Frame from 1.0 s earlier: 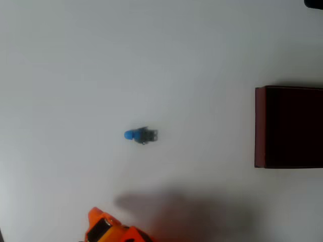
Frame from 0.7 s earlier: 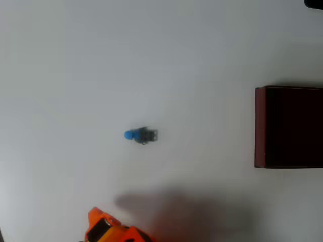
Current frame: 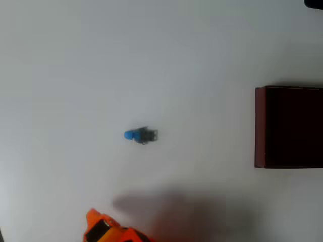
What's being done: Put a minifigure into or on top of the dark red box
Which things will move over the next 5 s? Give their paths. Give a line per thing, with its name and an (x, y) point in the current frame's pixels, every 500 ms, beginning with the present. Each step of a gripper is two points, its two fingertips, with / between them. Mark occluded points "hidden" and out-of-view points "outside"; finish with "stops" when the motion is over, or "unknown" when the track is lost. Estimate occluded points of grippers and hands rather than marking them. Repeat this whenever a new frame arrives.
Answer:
orange robot gripper: (92, 210)/(89, 215) (87, 180)/(105, 221) (118, 150)/(126, 183) (136, 133)/(139, 162) (141, 128)/(143, 155) (145, 125)/(147, 150) (148, 127)/(149, 148) (151, 129)/(151, 146) (150, 130)/(150, 145) (121, 125)/(128, 147) (121, 129)/(126, 146)

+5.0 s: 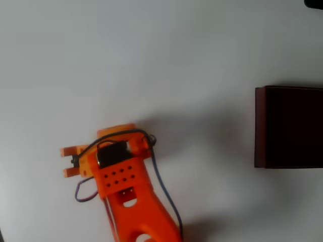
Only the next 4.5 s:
blue and gray minifigure: hidden hidden hidden (186, 135) hidden (287, 102) stops
orange robot gripper: (121, 129)/(126, 146) (123, 134)/(126, 145) (138, 133)/(140, 144) (221, 125)/(213, 140) (301, 119)/(285, 136) (267, 120)/(251, 148) (184, 158)/(181, 184) (105, 198)/(111, 218) (88, 207)/(88, 216) (89, 209)/(87, 215)

